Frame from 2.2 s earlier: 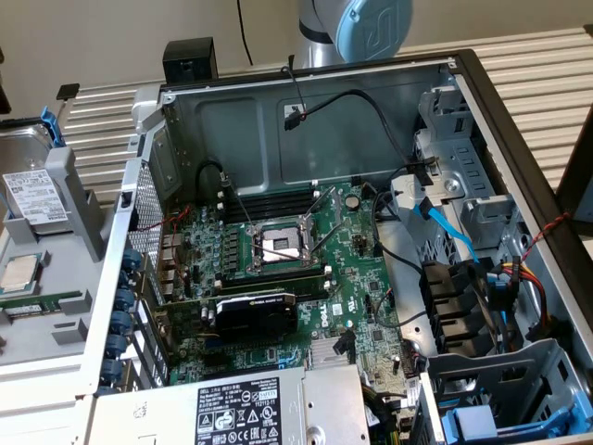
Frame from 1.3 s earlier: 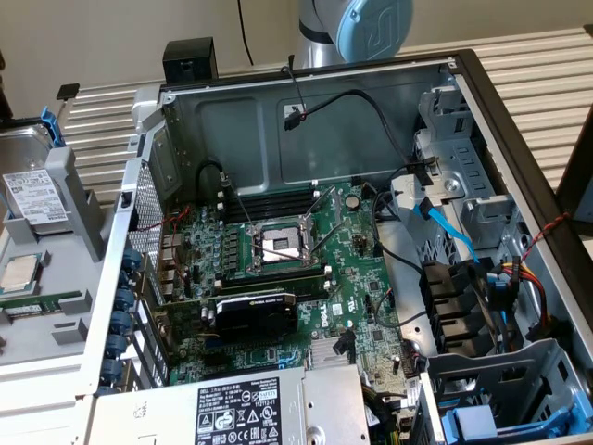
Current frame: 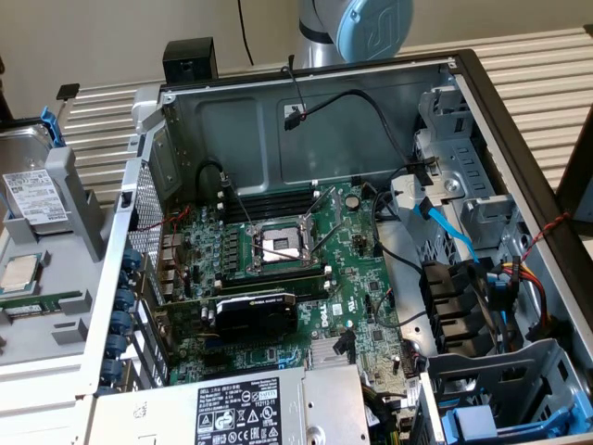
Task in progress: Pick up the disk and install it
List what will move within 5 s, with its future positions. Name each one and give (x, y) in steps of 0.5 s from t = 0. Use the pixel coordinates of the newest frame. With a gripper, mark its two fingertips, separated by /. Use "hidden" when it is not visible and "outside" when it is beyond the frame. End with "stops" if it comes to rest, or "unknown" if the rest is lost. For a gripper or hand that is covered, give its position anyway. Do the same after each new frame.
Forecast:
black robot gripper: (0, 146)/(9, 122) (0, 147)/(10, 124) (0, 149)/(10, 126) (0, 150)/(11, 128) (0, 152)/(12, 129) (0, 154)/(12, 131) (0, 156)/(12, 133) (0, 160)/(10, 139) (0, 166)/(9, 145) (1, 171)/(8, 150) (1, 172)/(8, 151)

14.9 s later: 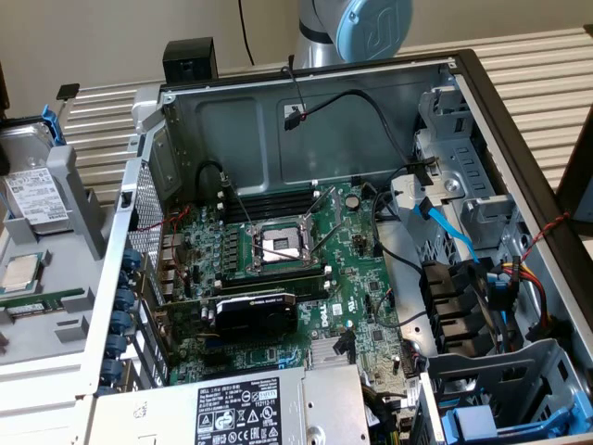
hard drive in blue caddy: (31, 175) (30, 172) (28, 167) (26, 160) (24, 152) (22, 143) (19, 134) (17, 124) (16, 107) (14, 90) (13, 73)
black robot gripper: (4, 173)/(8, 159) (3, 171)/(8, 156) (1, 165)/(6, 151) (0, 160)/(4, 146) outside outside outside outside outside outside outside

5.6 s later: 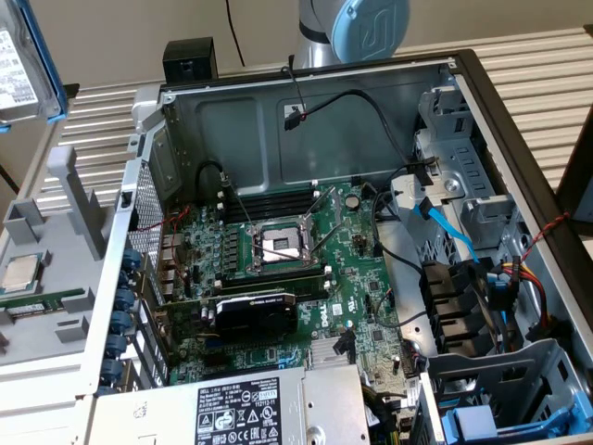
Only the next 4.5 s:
hard drive in blue caddy: (11, 53) (15, 38) (19, 23) (27, 13) (39, 7) (54, 4) (74, 3) (91, 2) (105, 2) (116, 2)

